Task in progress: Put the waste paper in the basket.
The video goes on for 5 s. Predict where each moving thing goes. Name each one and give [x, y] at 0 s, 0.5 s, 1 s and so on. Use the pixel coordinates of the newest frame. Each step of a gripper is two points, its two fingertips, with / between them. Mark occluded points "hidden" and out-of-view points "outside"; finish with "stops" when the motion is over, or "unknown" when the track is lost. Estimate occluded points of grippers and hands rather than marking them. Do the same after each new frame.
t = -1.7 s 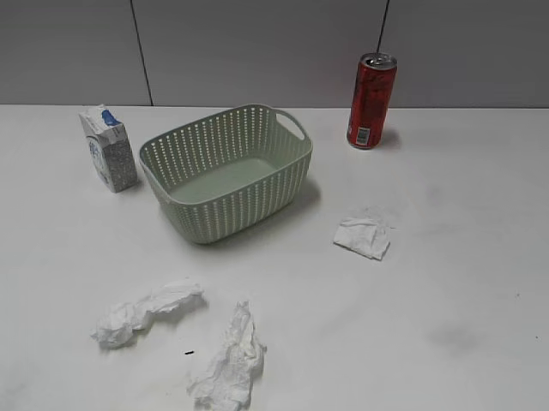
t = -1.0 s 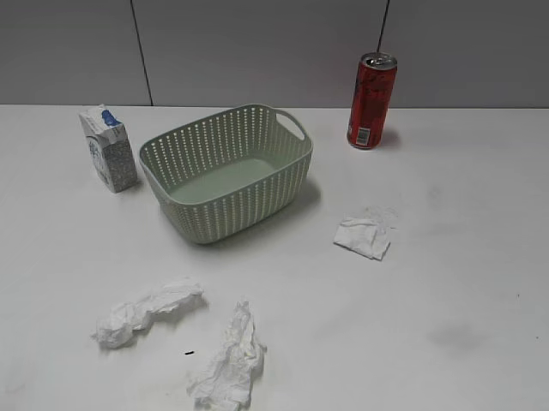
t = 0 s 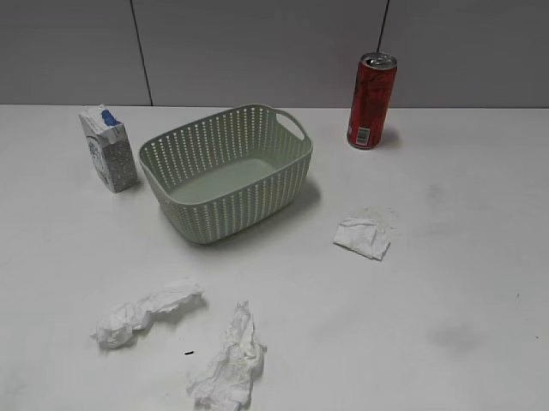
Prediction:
small folded white tissue: [362, 238] [362, 238] [362, 238] [362, 238] [364, 239] [376, 242] [354, 163] [278, 76] [227, 140] [226, 179] [228, 177]
robot's right gripper: outside [526, 217]/outside [378, 210]/[417, 193] [343, 222]/[378, 206] [344, 243]/[378, 226] [363, 246]/[367, 244] [369, 187]/[369, 187] [263, 50]/[263, 50] [219, 138]/[232, 130] [211, 153]/[247, 129] [295, 168]/[334, 149]

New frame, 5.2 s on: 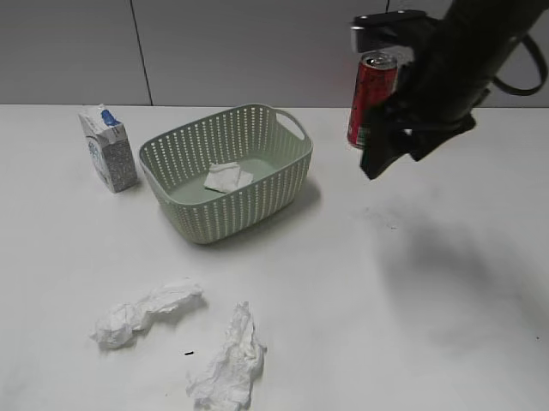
long twisted white tissue: [145, 313] [145, 313] [145, 313] [145, 313] [145, 313] [146, 309] [176, 182] [225, 60] [233, 143] [240, 183] [242, 183]
robot's left gripper: outside outside outside [96, 266]/[120, 309] [122, 296]/[143, 337] [129, 317]/[138, 337] [139, 259]/[139, 260] [239, 57]/[239, 58] [242, 153]/[253, 166] [216, 113]/[245, 148] [57, 68]/[100, 90]
robot's right gripper: [367, 171]/[407, 157] [524, 169]/outside outside outside outside outside outside outside outside outside outside

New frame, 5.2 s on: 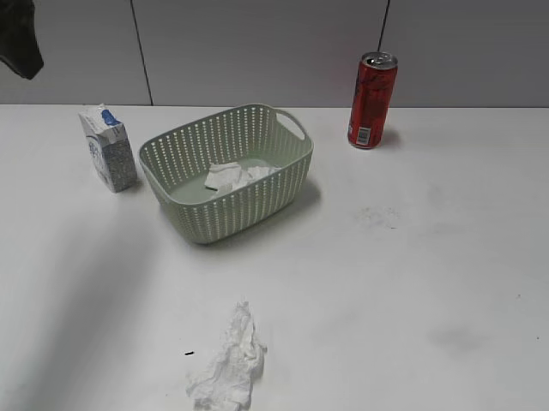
wide crumpled white tissue: [231, 362] [231, 362] [231, 362] [231, 362] [231, 362] [229, 363] [229, 280] [227, 166] [215, 95] [218, 182] [222, 182]
robot's left gripper: outside/[38, 75] outside outside outside stops
robot's right gripper: outside outside [443, 238]/[488, 212] [268, 293]/[308, 251] [192, 361]/[247, 329] [213, 380]/[259, 356] [224, 359]/[229, 356] [245, 168]/[250, 167] [217, 102]/[221, 100] [195, 142]/[236, 123] [241, 116]/[284, 103]

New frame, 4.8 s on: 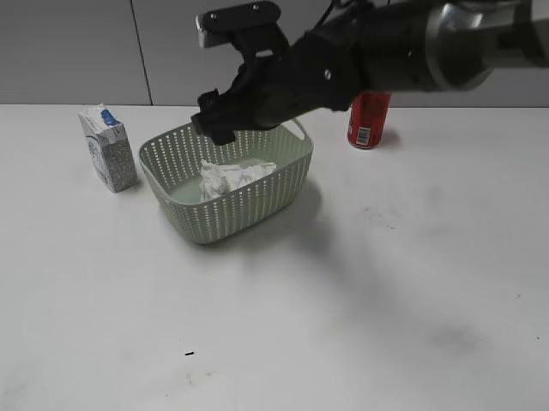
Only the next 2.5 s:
robot's right gripper: [208, 126]/[252, 112] [304, 104]/[348, 92] [431, 73]/[478, 68] [522, 155]/outside outside outside

